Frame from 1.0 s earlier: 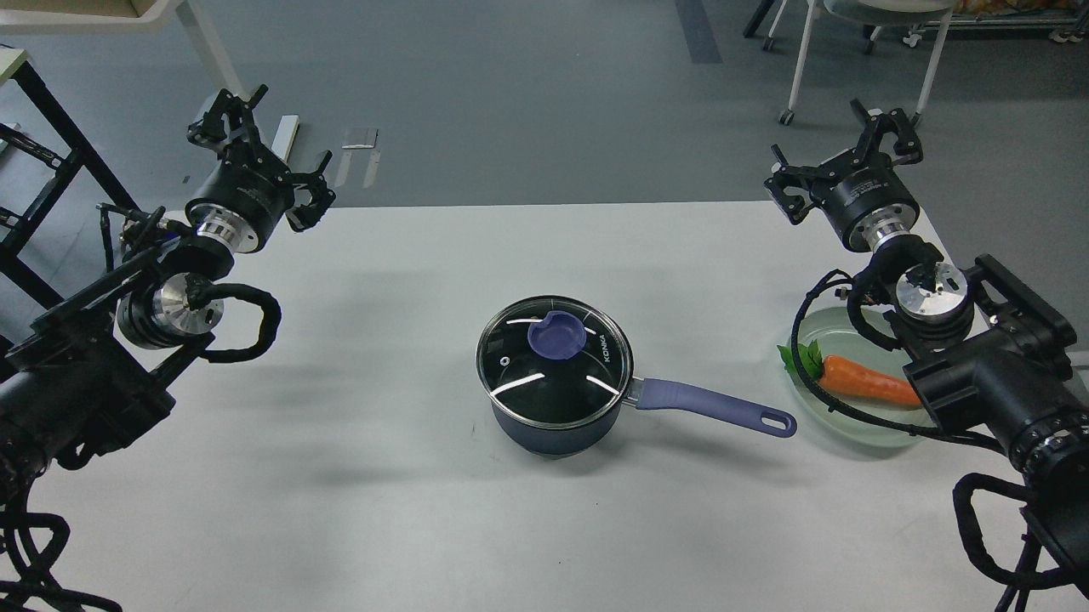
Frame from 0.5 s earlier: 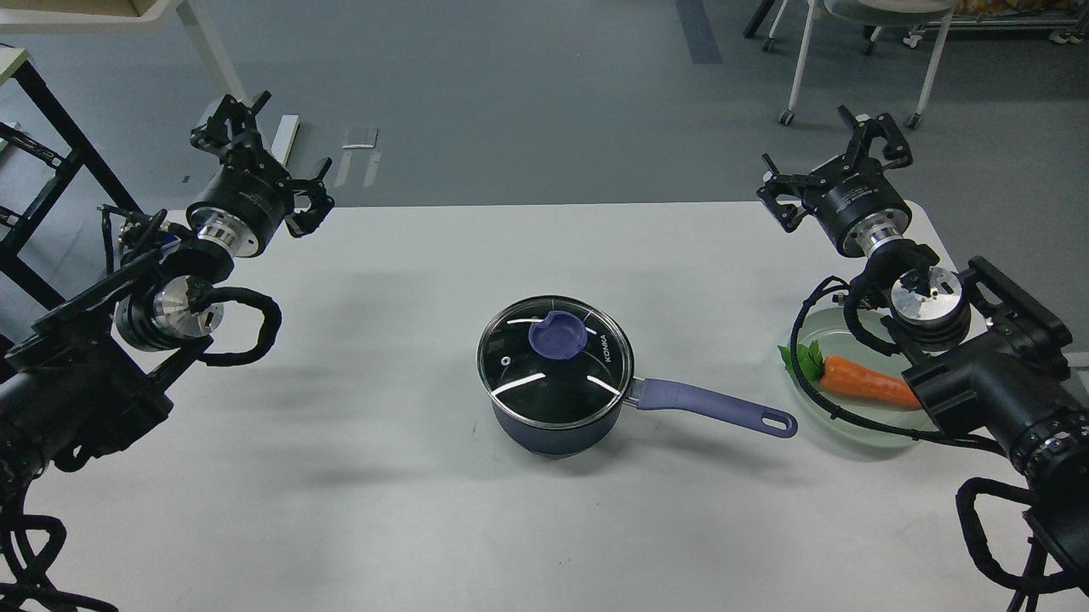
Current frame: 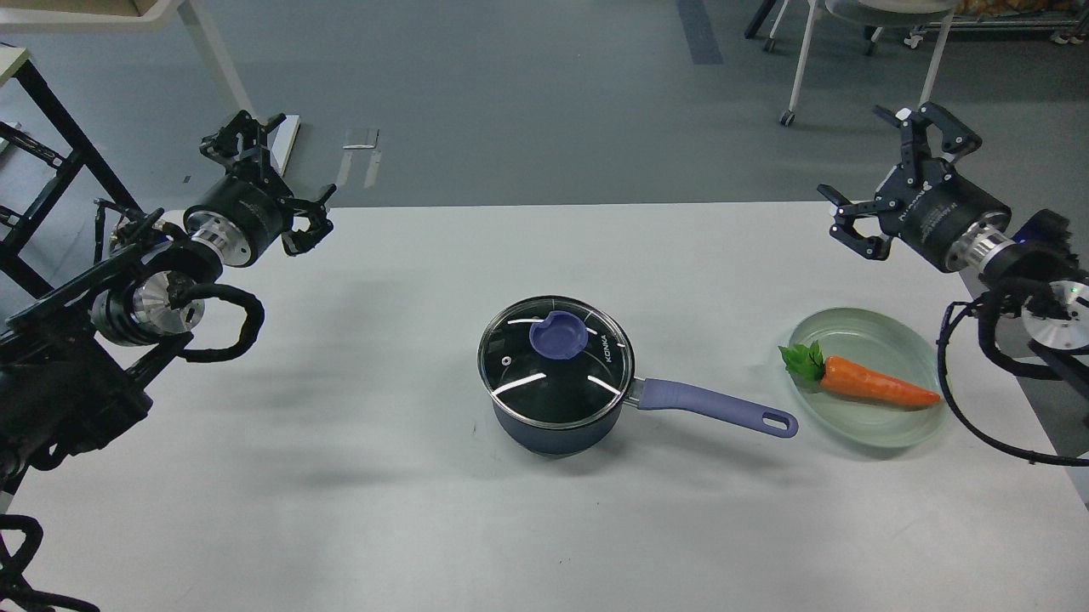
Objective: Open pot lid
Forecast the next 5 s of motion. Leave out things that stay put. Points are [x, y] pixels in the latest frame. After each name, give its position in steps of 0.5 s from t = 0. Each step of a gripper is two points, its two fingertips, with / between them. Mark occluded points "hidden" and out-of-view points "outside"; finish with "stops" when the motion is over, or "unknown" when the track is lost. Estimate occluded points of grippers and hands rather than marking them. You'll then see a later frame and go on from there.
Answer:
glass lid with purple knob: [555, 360] [555, 360] [555, 360] [555, 358] [557, 351] [559, 343] [568, 335] stops
blue saucepan with purple handle: [578, 381] [578, 381] [578, 381] [580, 378] [586, 370] stops
robot's left gripper: [276, 118]/[324, 181] [287, 104]/[327, 172] [283, 104]/[323, 172] [280, 103]/[320, 171] [274, 103]/[314, 171] [281, 99]/[321, 168] [408, 93]/[414, 164] [616, 270]/[565, 246] [609, 317]/[562, 266] [591, 340]/[548, 287] [590, 342]/[547, 289]
robot's right gripper: [878, 112]/[829, 184] [809, 158]/[834, 201] [711, 354]/[753, 320] [702, 435]/[724, 388] [695, 424]/[714, 382] [710, 419]/[719, 400] stops

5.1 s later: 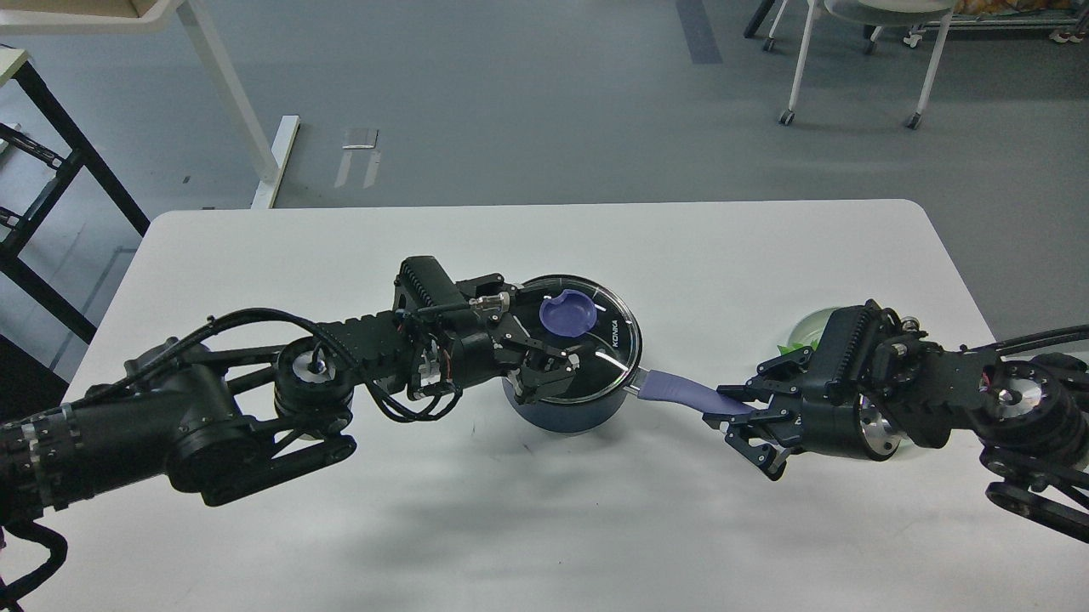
glass lid with purple knob: [567, 338] [567, 340] [575, 340] [514, 310] [428, 272] [333, 357] [318, 398] stops
blue saucepan with purple handle: [589, 362] [589, 364] [597, 364] [604, 362] [612, 360] stops
robot's left gripper: [588, 348]/[546, 295] [584, 348]/[543, 296] [595, 338]/[564, 301] [590, 320]/[562, 287] [446, 259]/[414, 232] [333, 351]/[301, 328] [329, 387]/[282, 356] [313, 257]/[254, 248] [291, 102]/[262, 150] [241, 75]/[265, 148] [268, 97]/[307, 164]
robot's right gripper: [711, 415]/[717, 403] [711, 415]/[716, 404] [717, 415]/[723, 403] [720, 413]/[726, 402] [731, 412]/[737, 401] [731, 411]/[737, 399] [737, 411]/[743, 399] [731, 435]/[760, 377] [708, 306]/[755, 252] outside/[918, 21] outside/[851, 67]

